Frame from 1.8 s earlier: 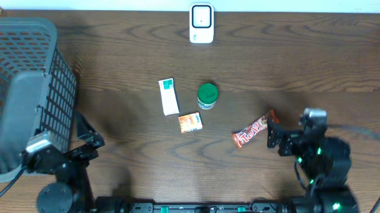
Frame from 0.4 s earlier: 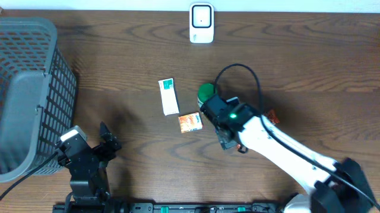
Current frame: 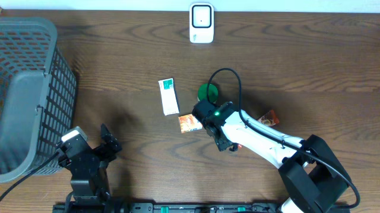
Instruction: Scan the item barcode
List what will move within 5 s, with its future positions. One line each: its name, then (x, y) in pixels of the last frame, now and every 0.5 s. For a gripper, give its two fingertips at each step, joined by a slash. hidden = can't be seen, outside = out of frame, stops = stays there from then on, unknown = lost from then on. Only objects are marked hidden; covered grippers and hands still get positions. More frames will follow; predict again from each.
red candy bar: (255, 129) (256, 129) (256, 129) (256, 128) (256, 128) (233, 128) (195, 129) (187, 136) (203, 139) (217, 132) (204, 136)
right gripper: (226, 149)/(239, 128) (228, 150)/(240, 129) (231, 151)/(241, 131) (234, 151)/(242, 133) (236, 150)/(241, 136) (219, 147)/(223, 139) (191, 143)/(193, 138) (186, 146)/(188, 141) (203, 146)/(204, 142) (216, 141)/(217, 137) (205, 144)/(206, 140)

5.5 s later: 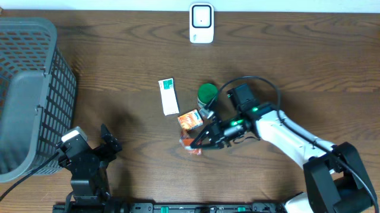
red candy bar: (189, 143) (191, 144) (193, 145) (195, 146) (195, 146) (195, 146) (194, 146) (197, 144) (202, 140) (201, 140) (199, 139)
right gripper: (192, 147)/(191, 144) (203, 146)/(198, 140) (213, 144)/(205, 137) (223, 142)/(211, 133) (216, 142)/(208, 135) (209, 141)/(205, 138) (208, 148)/(202, 145) (214, 144)/(210, 141) (220, 137)/(217, 133) (211, 142)/(207, 138) (205, 139)/(202, 134)

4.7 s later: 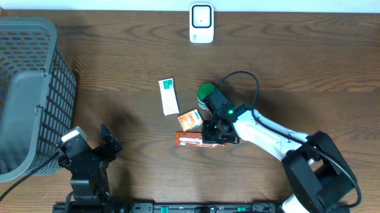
right gripper: (208, 143)/(204, 139) (204, 135)/(200, 131) (199, 142)/(197, 135) (199, 144)/(196, 136) (199, 143)/(197, 135) (200, 142)/(197, 134) (202, 145)/(199, 137) (203, 145)/(200, 137) (201, 143)/(198, 136) (196, 142)/(193, 135) (199, 145)/(196, 139)

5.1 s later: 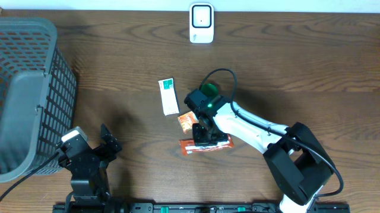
red candy bar: (207, 145) (207, 145) (207, 145) hidden hidden (237, 139) (251, 137) (254, 137) (253, 138) (251, 140) (241, 122)
white jar with green lid: (207, 96) hidden (207, 96) (207, 96) (208, 96) (210, 90) (213, 81) stops
right gripper: (199, 146)/(197, 139) (192, 138)/(188, 131) (181, 147)/(177, 139) (177, 158)/(173, 150) (183, 154)/(180, 146) (205, 134)/(201, 128) (223, 115)/(219, 107) (231, 118)/(227, 106) (241, 130)/(237, 119) (246, 138)/(242, 127) (238, 120)/(239, 112)

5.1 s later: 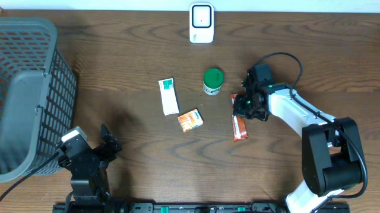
red candy bar: (238, 117) (247, 104) (257, 104) hidden hidden hidden (206, 6) (197, 8) (188, 11) hidden hidden
right gripper: (236, 114)/(237, 107) (250, 102)/(252, 96) (260, 104)/(261, 98) (249, 76)/(249, 71) (234, 38)/(231, 36) (218, 1)/(213, 1) (201, 4)/(195, 2) (193, 6)/(188, 3) (188, 13)/(183, 8) outside outside

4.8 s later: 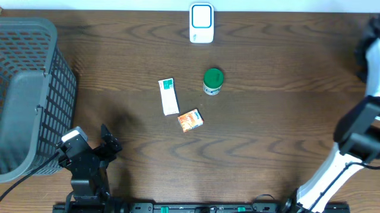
right gripper: outside (369, 107)/(359, 101) (346, 73)/(318, 50) (267, 80)/(233, 54) (233, 86)/(200, 58) (221, 89)/(195, 64) (217, 95)/(197, 78) (223, 97)/(200, 87) (220, 96)/(198, 88) (218, 92)/(198, 84) (227, 87)/(205, 83)

